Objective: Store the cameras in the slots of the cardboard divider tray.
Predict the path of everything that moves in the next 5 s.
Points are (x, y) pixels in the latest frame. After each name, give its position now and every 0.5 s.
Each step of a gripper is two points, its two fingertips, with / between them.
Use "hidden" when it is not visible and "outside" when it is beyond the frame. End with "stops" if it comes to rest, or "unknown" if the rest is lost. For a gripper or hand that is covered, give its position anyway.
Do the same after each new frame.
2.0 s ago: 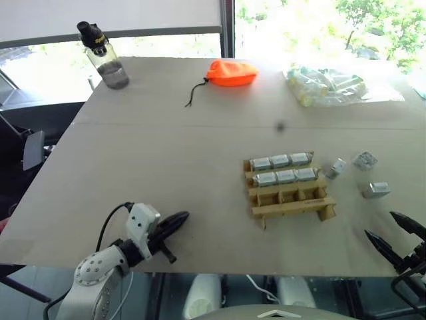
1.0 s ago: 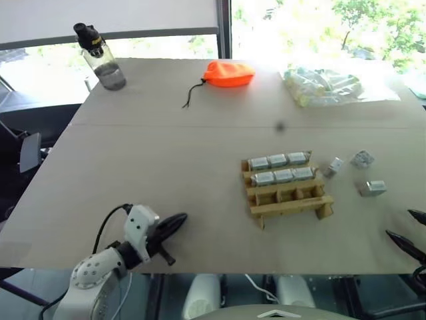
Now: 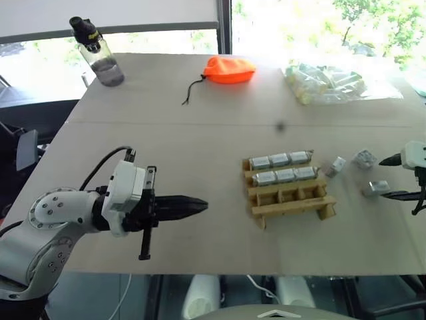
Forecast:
silver wrapped camera: (375, 189) (375, 189) (375, 189) (373, 187) (321, 172) (268, 182) (273, 191) (271, 195) stops
left gripper: (208, 203)/(208, 207) (209, 193)/(212, 213) (209, 184)/(213, 231) (210, 185)/(212, 233) (210, 182)/(212, 229) (213, 176)/(214, 221) (215, 176)/(216, 220) (217, 177)/(217, 221) (218, 177)/(218, 221) (219, 174)/(219, 219) (220, 173)/(218, 218)
right gripper: (380, 195)/(378, 164) (377, 195)/(373, 165) (377, 193)/(373, 169) (376, 190)/(374, 181) (325, 177)/(324, 167) (274, 189)/(272, 177) (277, 197)/(275, 185) (275, 200)/(273, 188) (275, 205)/(272, 185) (304, 178)/(308, 151) (328, 160)/(346, 152)

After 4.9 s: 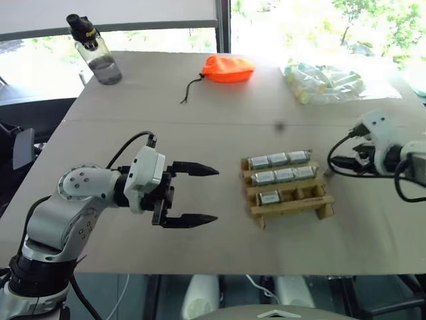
silver wrapped camera: (335, 167) (335, 167) (333, 165) (329, 161) (325, 157) (314, 163) (305, 176) (296, 189) (293, 194) stops
left gripper: (220, 173)/(218, 218) (220, 172)/(219, 217) (221, 167)/(220, 212) (222, 163)/(224, 205) (223, 158)/(228, 198) (224, 159)/(230, 198) (223, 162)/(228, 203) (222, 165)/(227, 208) (224, 164)/(228, 207) (232, 154)/(235, 197) (232, 153)/(236, 195)
right gripper: (329, 161)/(346, 149) (325, 160)/(343, 161) (324, 168)/(339, 164) (318, 163)/(335, 160) (313, 158)/(332, 156) (305, 168)/(321, 159) (309, 186)/(313, 166) (313, 204)/(304, 173) (334, 177)/(344, 149) (349, 162)/(371, 146) (348, 162)/(367, 152)

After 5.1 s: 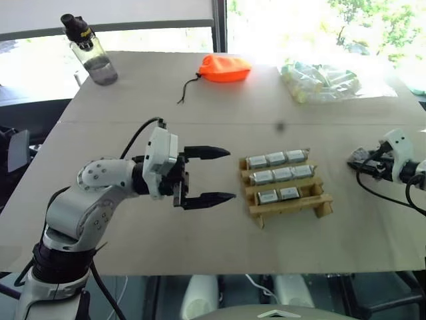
silver wrapped camera: (359, 158) (336, 155) (309, 151) (282, 147) (281, 149) (283, 155) (287, 156) (309, 159) (321, 174) (321, 185) (324, 186)
left gripper: (231, 153)/(236, 195) (244, 147)/(250, 184) (262, 142)/(269, 170) (281, 136)/(288, 157) (284, 143)/(291, 155) (284, 151)/(290, 161) (288, 150)/(293, 162) (310, 154)/(315, 165) (322, 168)/(327, 179) (322, 179)/(326, 191) (324, 181)/(329, 194)
right gripper: (347, 163)/(365, 153) (328, 160)/(339, 149) (303, 157)/(308, 144) (278, 153)/(278, 139) (279, 160)/(276, 141) (284, 170)/(276, 144) (304, 174)/(305, 148) (347, 213)/(363, 184) (359, 242)/(369, 212) (361, 247)/(367, 215) (359, 243)/(367, 213)

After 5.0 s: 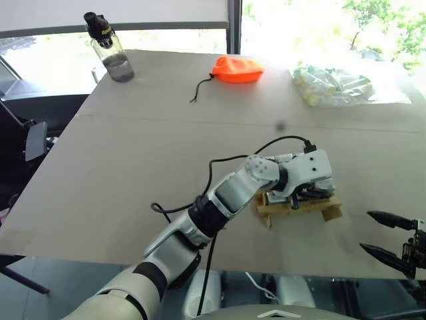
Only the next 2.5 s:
silver wrapped camera: (324, 186) (319, 191) (317, 192) stops
left gripper: (324, 181)/(329, 194) (319, 186)/(322, 199) (312, 157)/(322, 183) (242, 149)/(259, 172) (186, 185)/(205, 204) (184, 185)/(204, 205)
right gripper: (359, 243)/(367, 213) (358, 239)/(367, 209) (360, 237)/(368, 207) (358, 230)/(367, 201) (357, 225)/(364, 198) (357, 221)/(365, 195)

